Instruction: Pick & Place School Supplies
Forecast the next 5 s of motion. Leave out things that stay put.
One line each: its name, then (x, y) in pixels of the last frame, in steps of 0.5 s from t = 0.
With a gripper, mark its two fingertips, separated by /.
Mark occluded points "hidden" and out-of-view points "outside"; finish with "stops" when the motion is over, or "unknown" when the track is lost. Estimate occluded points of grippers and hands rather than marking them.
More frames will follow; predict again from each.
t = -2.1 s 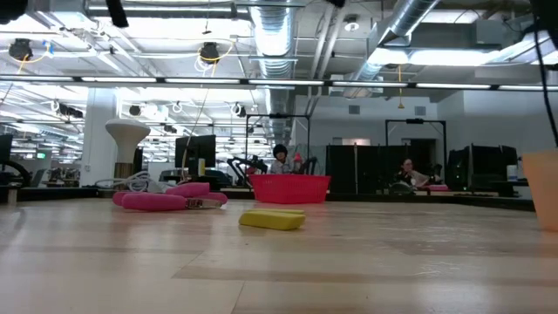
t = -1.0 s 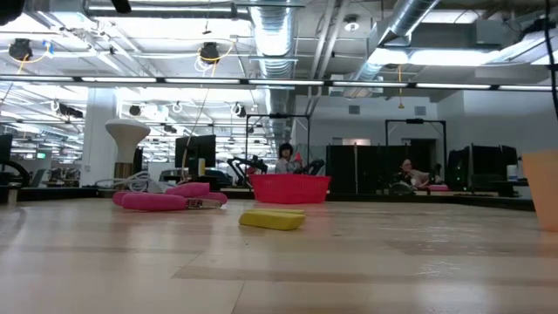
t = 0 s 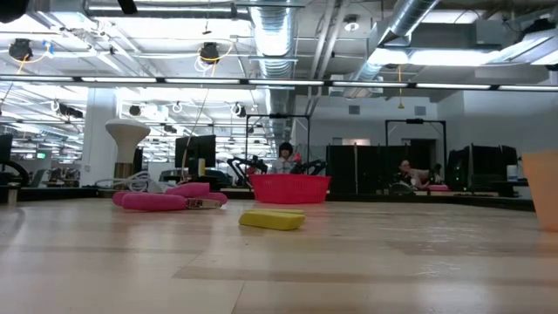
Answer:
robot's right gripper: outside outside (372, 32)/(372, 32) (331, 106)/(331, 106) (271, 119)/(271, 119) (275, 180)/(275, 180) (280, 196)/(280, 196) (270, 190)/(270, 190) (276, 197)/(276, 197) (283, 206)/(283, 206) (261, 172)/(261, 172)

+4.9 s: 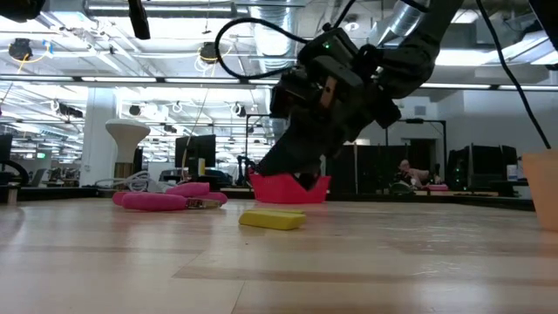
robot's left gripper: outside outside outside outside outside outside outside outside outside (208, 12)/(208, 12) (212, 33)/(211, 11)
robot's right gripper: (260, 171)/(260, 171) (275, 185)/(275, 185) (253, 207)/(253, 207) (274, 223)/(274, 223) (286, 225)/(286, 225) (274, 210)/(274, 210) (269, 200)/(269, 200) (249, 164)/(249, 164) (282, 90)/(283, 98) (282, 84)/(295, 120) (232, 11)/(243, 54)

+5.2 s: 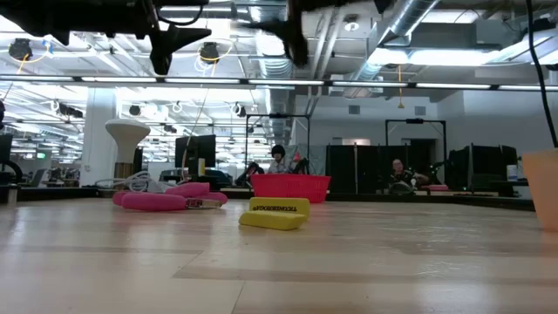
robot's left gripper: (212, 31)/(209, 3) (211, 21)/outside (211, 21)/outside (211, 21)/outside (211, 21)/outside (211, 21)/outside (211, 21)/outside (208, 53)/(204, 30) (208, 67)/(207, 53) (207, 77)/(208, 65) (205, 76)/(206, 65)
robot's right gripper: outside/(230, 22) outside outside outside outside outside outside (254, 17)/(262, 45) (309, 96)/(317, 116) (291, 149)/(303, 169) (285, 166)/(297, 186)

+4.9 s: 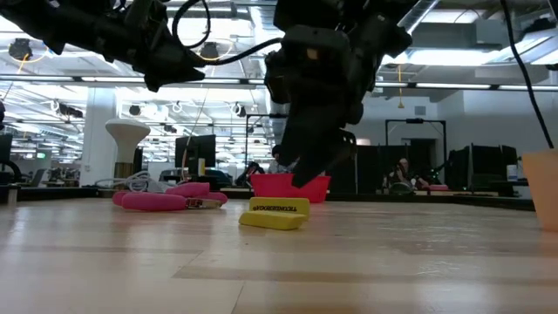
yellow eraser with black lettering: (279, 208) (279, 208) (279, 208) (279, 208) (280, 208) (292, 160) (307, 92) (313, 74) (319, 56) stops
robot's left gripper: (205, 76)/(206, 65) (203, 84)/(204, 74) (202, 89)/(205, 81) (201, 91)/(204, 82) (200, 94)/(202, 86) (200, 93)/(203, 85) (202, 88)/(205, 78) stops
robot's right gripper: (284, 166)/(296, 186) (280, 168)/(292, 185) (276, 189)/(288, 202) (271, 204)/(284, 216) (274, 222)/(279, 226) (268, 186)/(269, 188) (305, 86)/(306, 87) (316, 59)/(317, 60) (310, 57)/(311, 59) stops

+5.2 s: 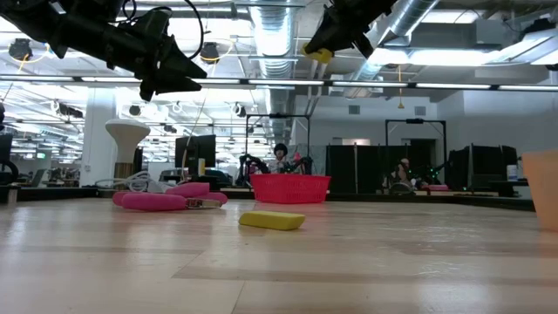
yellow eraser with black lettering: (316, 51) (314, 49) (314, 48) (311, 44) (310, 43) (309, 42) (307, 39) (305, 35) (303, 32) (301, 29) (300, 27)
robot's right gripper: (307, 53)/(308, 54) (305, 50)/(306, 51) (304, 49)/(305, 51) (301, 45)/(303, 46) (301, 43)/(302, 45) (300, 43)/(301, 44) (298, 38)/(299, 39) (296, 35)/(297, 37) (294, 33)/(295, 34) (291, 26)/(292, 27) (291, 26)/(292, 28)

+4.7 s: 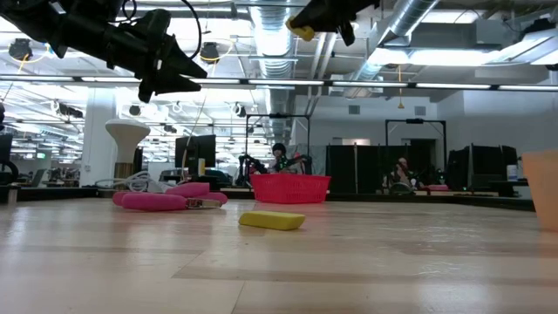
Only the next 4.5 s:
yellow eraser with black lettering: (301, 28) (300, 27) (298, 24) (297, 22) (297, 21) (299, 23) (299, 29) (232, 33) hidden hidden
robot's left gripper: (202, 88)/(207, 76) (202, 88)/(207, 76) (202, 88)/(207, 76) (202, 88)/(207, 76) (202, 88)/(207, 76) (204, 86)/(208, 73) (204, 84)/(207, 74) (205, 66)/(207, 55) (190, 63)/(189, 50) (191, 36)/(188, 21)
robot's right gripper: (292, 28)/(293, 29) (290, 22)/(290, 24) (289, 21)/(290, 23) (288, 19)/(289, 21) (289, 20)/(289, 21) (289, 23)/(290, 25) (290, 24)/(291, 26) (220, 28)/(220, 31) outside outside

